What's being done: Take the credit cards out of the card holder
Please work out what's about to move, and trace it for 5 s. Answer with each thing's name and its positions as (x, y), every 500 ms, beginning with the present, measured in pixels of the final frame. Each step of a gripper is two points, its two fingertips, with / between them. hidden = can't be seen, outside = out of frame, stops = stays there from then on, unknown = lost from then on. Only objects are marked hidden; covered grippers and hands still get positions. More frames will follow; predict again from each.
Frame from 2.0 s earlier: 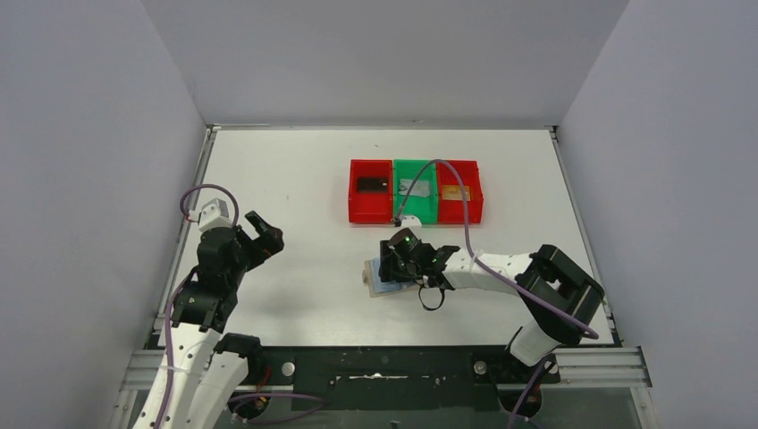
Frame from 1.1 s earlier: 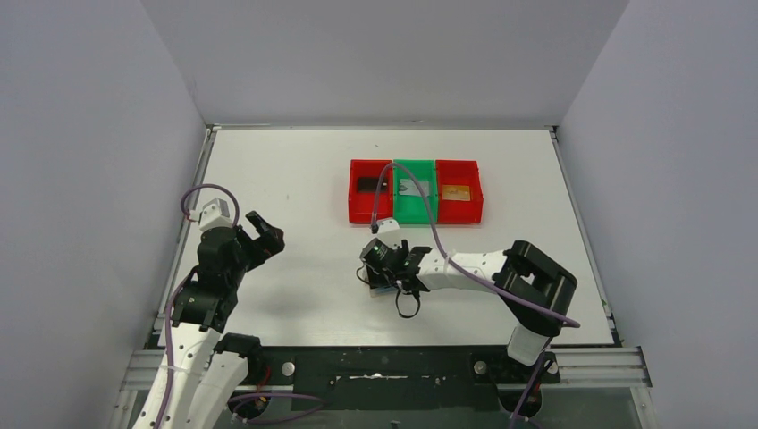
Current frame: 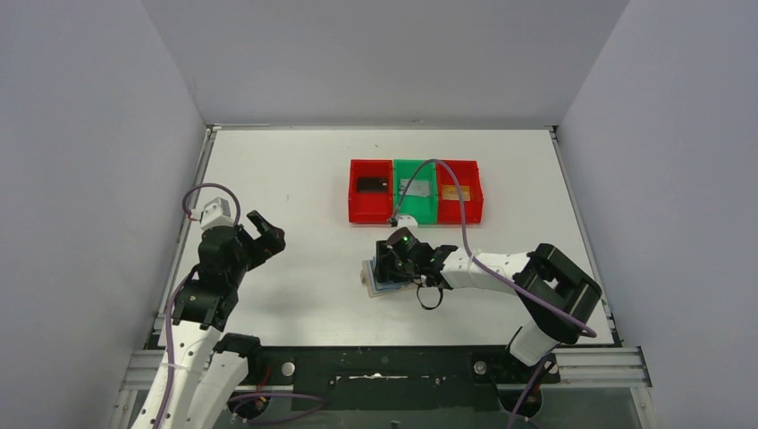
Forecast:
left gripper: (251, 212)/(284, 243) (251, 212)/(284, 243) (253, 213)/(286, 244) (284, 217)/(318, 248) (330, 223)/(365, 254) (343, 228)/(376, 258) (357, 232)/(388, 261) (364, 234)/(396, 263) (375, 232)/(403, 260) (366, 228)/(394, 253) (330, 236)/(361, 258)
right gripper: (378, 280)/(391, 281) (373, 283)/(388, 282) (379, 280)/(391, 281) (382, 277)/(391, 281) (382, 276)/(389, 282) (382, 276)/(389, 282) (383, 276)/(389, 282) (386, 275)/(392, 282) (398, 271)/(407, 280) (411, 273)/(419, 283) (386, 282)/(399, 285)

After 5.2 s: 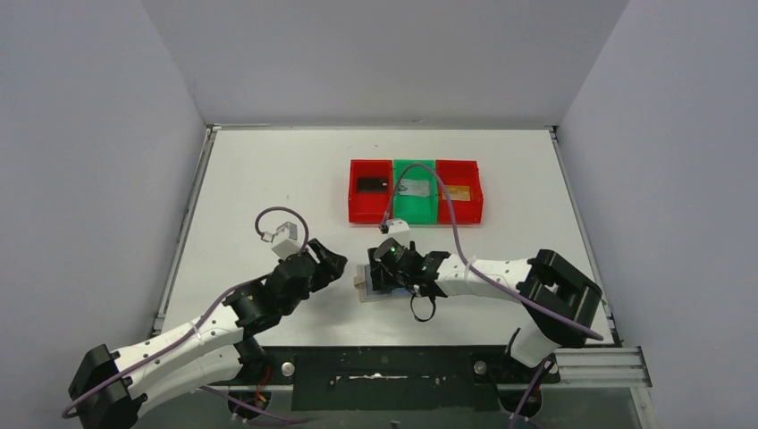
left gripper: (314, 241)/(346, 261) (313, 242)/(345, 263) (313, 243)/(346, 263) (327, 239)/(359, 262) (346, 234)/(375, 260) (361, 232)/(386, 261) (369, 235)/(388, 265) (371, 236)/(389, 265) (372, 236)/(390, 265) (374, 237)/(390, 265) (376, 242)/(389, 264)
right gripper: (374, 287)/(390, 286) (367, 288)/(383, 287) (367, 285)/(381, 285) (373, 280)/(385, 282) (381, 275)/(389, 279) (387, 271)/(393, 277) stops

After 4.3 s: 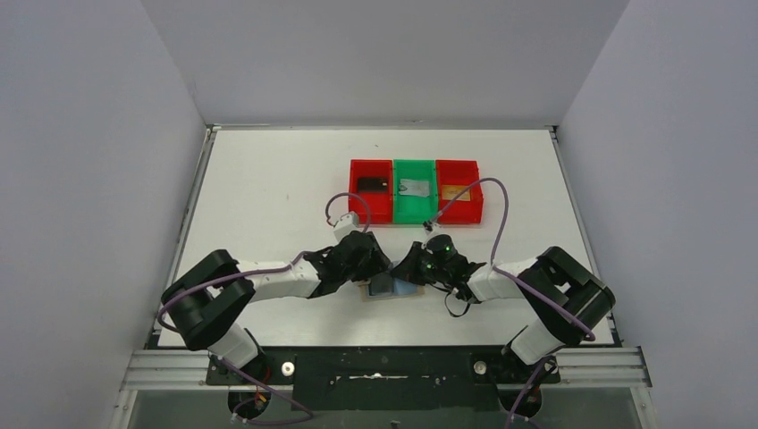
left gripper: (373, 236)/(391, 265) (375, 240)/(389, 264) (377, 245)/(388, 263) (379, 247)/(387, 261) (379, 243)/(385, 256) (378, 253)/(384, 264) (375, 255)/(380, 265) (378, 253)/(384, 263) (384, 250)/(390, 259) (380, 243)/(384, 250) (380, 275)/(384, 285)

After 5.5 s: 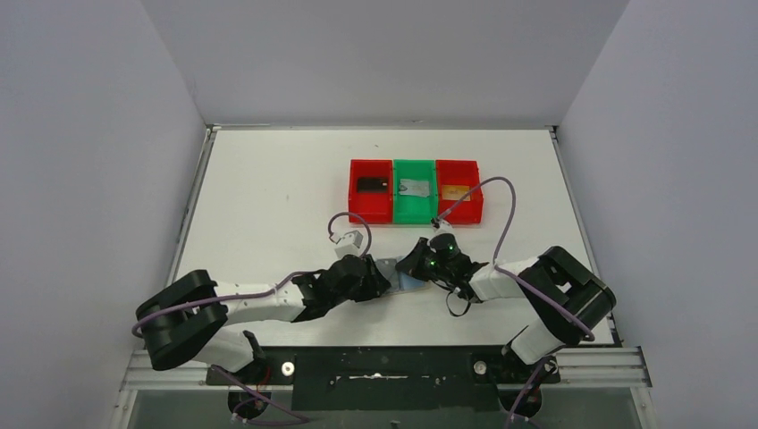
black credit card: (387, 275) (387, 275) (388, 275) (390, 275) (397, 276) (406, 277) (415, 277) stops
left gripper: (384, 276)/(388, 286) (388, 271)/(392, 281) (391, 269)/(395, 282) (395, 267)/(399, 284) (401, 266)/(405, 286) (410, 266)/(408, 286) (418, 267)/(412, 286) stops
right gripper: (397, 265)/(404, 273) (398, 264)/(404, 271) (399, 265)/(406, 272) (401, 265)/(407, 273) (408, 266)/(415, 274) (423, 266)/(431, 276) (439, 267)/(446, 278) (431, 271)/(437, 279) stops

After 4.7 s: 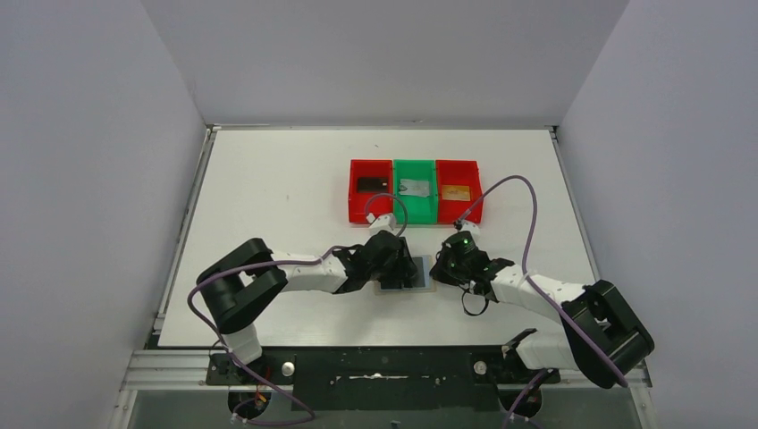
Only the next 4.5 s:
black credit card: (415, 271) (416, 271) (417, 271) (415, 270) (411, 269) (409, 269) (407, 270) (403, 271) (397, 273) (388, 274)
left gripper: (416, 268)/(413, 282) (417, 268)/(415, 282) (417, 268)/(415, 282) (415, 267)/(413, 281) (408, 268)/(405, 279) (402, 272)/(401, 279) (401, 272)/(400, 279) (398, 274)/(397, 279) (392, 276)/(391, 280) (383, 276)/(381, 281)
right gripper: (431, 271)/(436, 279) (431, 271)/(436, 279) (428, 267)/(434, 274) (421, 270)/(427, 276) (419, 267)/(425, 273) stops

